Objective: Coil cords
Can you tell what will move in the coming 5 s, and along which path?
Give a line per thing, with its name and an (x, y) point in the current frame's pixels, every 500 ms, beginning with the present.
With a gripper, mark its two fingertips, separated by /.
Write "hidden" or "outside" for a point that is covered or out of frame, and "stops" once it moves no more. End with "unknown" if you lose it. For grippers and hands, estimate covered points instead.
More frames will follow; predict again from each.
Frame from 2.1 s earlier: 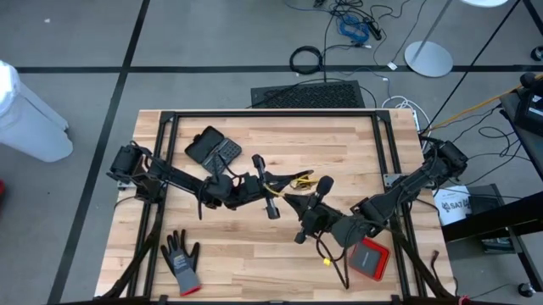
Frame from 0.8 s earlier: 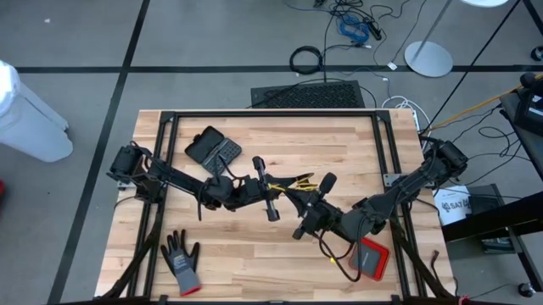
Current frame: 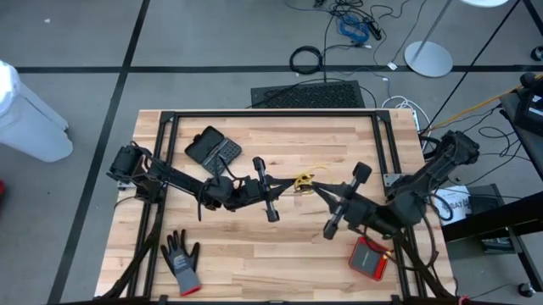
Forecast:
yellow cord: (306, 179) (312, 175) (313, 179) (311, 187) (311, 188) (311, 188) (309, 187) (306, 184) (305, 184) (307, 188) (307, 190)
robot's right gripper: (311, 183)/(311, 183) (321, 177)/(321, 177) (328, 188)/(328, 188) (323, 207)/(323, 207) (311, 212)/(311, 212) (309, 221)/(310, 216) (315, 231)/(318, 218) (326, 216)/(332, 205) (326, 202)/(334, 192) (326, 192)/(331, 185) (325, 194)/(333, 185)

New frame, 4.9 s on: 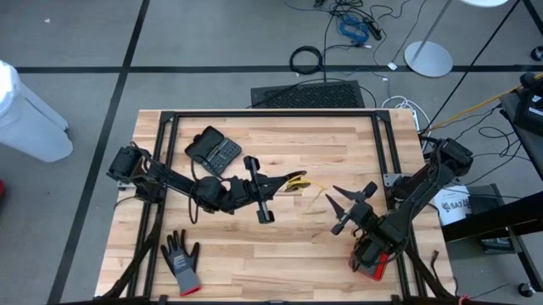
yellow cord: (307, 190) (305, 189) (305, 187) (305, 188) (306, 188) (306, 187) (306, 186) (309, 183) (306, 180) (299, 179) (298, 181)
robot's right gripper: (327, 193)/(333, 186) (322, 195)/(331, 185) (308, 199)/(317, 189) (310, 203)/(318, 193) (315, 195)/(324, 186) (315, 189)/(321, 184) (313, 188)/(314, 187) (311, 189)/(311, 189) (299, 189)/(299, 189) (288, 190)/(288, 190) (279, 195)/(279, 195)

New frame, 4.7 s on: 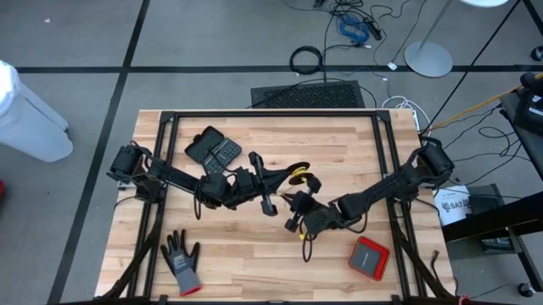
black spool: (300, 174) (301, 176) (302, 178) (299, 171) (297, 168) (299, 174) (300, 180) (298, 181) (294, 178) (294, 176) (292, 190)
yellow cord: (296, 179) (299, 182) (300, 184) (294, 181) (289, 181) (303, 182) (314, 182) (313, 184) (301, 184) (293, 183) (292, 195)
robot's left gripper: (290, 171)/(290, 171) (294, 175)/(294, 175) (296, 176)/(296, 176) (293, 174)/(293, 174) (288, 167)/(288, 167) (293, 174)/(293, 174) (295, 179)/(295, 180) (289, 181)/(289, 182) (285, 176)/(285, 176) (284, 175)/(284, 175) (285, 185)/(285, 185)
robot's right gripper: (282, 194)/(282, 194) (280, 197)/(280, 197) (281, 200)/(281, 200) (289, 194)/(289, 194) (289, 196)/(289, 196) (309, 179)/(309, 179) (330, 158)/(330, 158) (327, 172)/(327, 172) (329, 206)/(331, 201) (308, 216)/(316, 199) (303, 213)/(309, 201)

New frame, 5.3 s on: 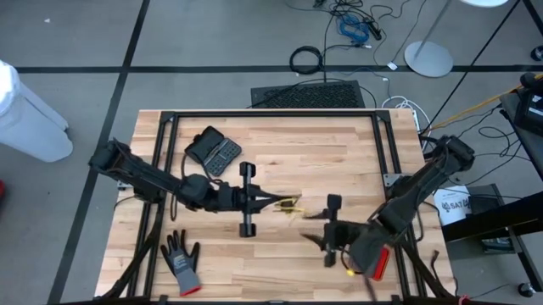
black spool: (288, 204) (261, 225) (263, 230) (256, 243) (258, 242) (265, 243) (271, 243) (277, 224) (283, 205) (287, 194) (290, 195)
yellow cord: (290, 209) (265, 235) (266, 238) (262, 250) (263, 248) (266, 245) (269, 241) (273, 227) (276, 212) (279, 203) (284, 205)
robot's left gripper: (279, 199)/(279, 200) (256, 216)/(256, 216) (256, 222)/(256, 223) (250, 235)/(250, 235) (250, 235)/(250, 235) (249, 243)/(249, 243) (264, 236)/(264, 236) (276, 211)/(276, 211) (276, 197)/(276, 197) (278, 190)/(278, 190) (282, 194)/(282, 194)
robot's right gripper: (301, 233)/(302, 219) (293, 252)/(290, 237) (278, 248)/(276, 234) (279, 243)/(278, 237) (277, 232)/(277, 232) (275, 217)/(275, 217) (268, 218)/(268, 218) (263, 217)/(263, 217) (266, 214)/(266, 214) (267, 214)/(267, 214) (276, 216)/(276, 216)

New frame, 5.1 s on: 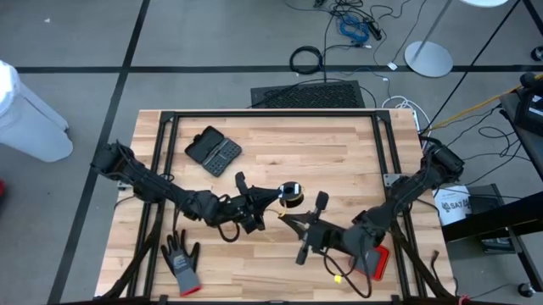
black spool: (291, 195) (288, 197) (287, 204) (287, 212) stops
yellow cord: (285, 205) (292, 203) (294, 209) (295, 215) (300, 217) stops
robot's left gripper: (282, 193)/(282, 193) (278, 196)/(278, 196) (277, 215)/(277, 216) (277, 213)/(277, 214) (278, 211)/(278, 211) stops
robot's right gripper: (280, 215)/(280, 215) (304, 203)/(304, 203) (296, 195)/(296, 195) (296, 194)/(296, 194) (323, 216)/(324, 211) (318, 228)/(321, 213) (326, 238)/(327, 222) (325, 237)/(326, 221) (320, 237)/(321, 222) (319, 232)/(319, 226) (321, 241)/(321, 231)

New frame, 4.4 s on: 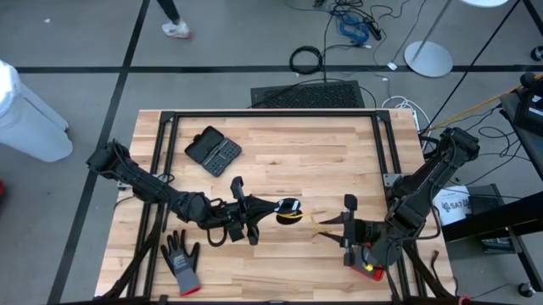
black spool: (288, 211) (288, 211) (288, 211) (288, 213) (288, 219) (289, 223) (292, 217) (293, 206) (294, 195) (297, 195) (298, 208)
yellow cord: (300, 218) (301, 218) (301, 218) (299, 219) (294, 220) (291, 220) (292, 216) (295, 208) (298, 201) (306, 200) (306, 208)
robot's left gripper: (280, 207)/(280, 207) (280, 207)/(280, 207) (280, 207)/(280, 207) (280, 207)/(280, 207) (279, 215)/(279, 215) (279, 217)/(279, 217) (287, 207)/(287, 207) (289, 192)/(289, 192) (286, 184)/(286, 184) (288, 193)/(288, 193) (289, 208)/(289, 208)
robot's right gripper: (319, 232)/(319, 224) (321, 240)/(320, 232) (321, 239)/(321, 232) (320, 230)/(320, 230) (313, 208)/(313, 208) (294, 199)/(294, 199) (286, 201)/(286, 201) (286, 208)/(286, 208) (292, 212)/(292, 212) (318, 204)/(318, 204) (318, 201)/(318, 201)

